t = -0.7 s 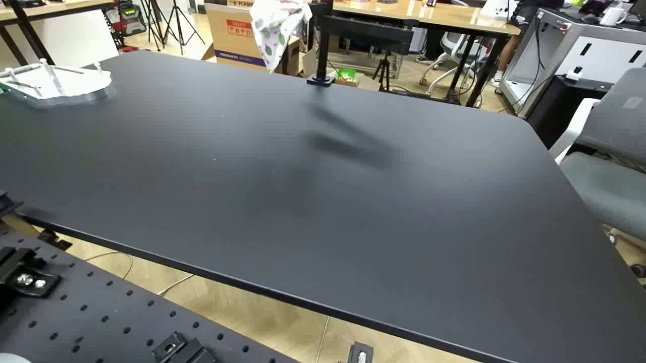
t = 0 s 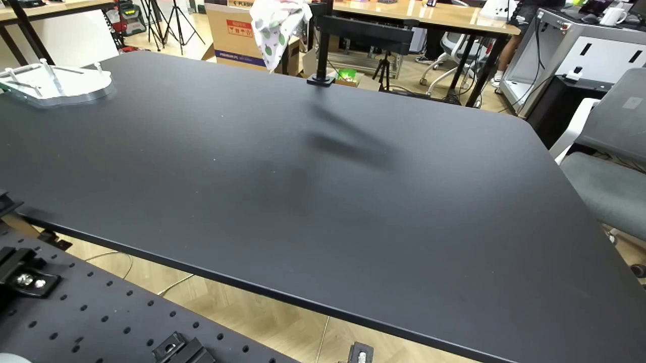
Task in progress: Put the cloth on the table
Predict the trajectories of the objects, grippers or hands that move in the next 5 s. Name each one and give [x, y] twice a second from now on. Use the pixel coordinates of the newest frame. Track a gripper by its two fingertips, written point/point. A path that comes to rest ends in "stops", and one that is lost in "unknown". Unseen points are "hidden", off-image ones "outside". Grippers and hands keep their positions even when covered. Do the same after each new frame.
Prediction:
white patterned cloth: [277, 28] [277, 28] [277, 28] [277, 28] [277, 28] [277, 28] [277, 27] [277, 26] [240, 41] [194, 62] [192, 82]
black gripper: outside outside outside outside outside outside outside outside outside [192, 24]/[196, 23] [189, 44]/[194, 43]

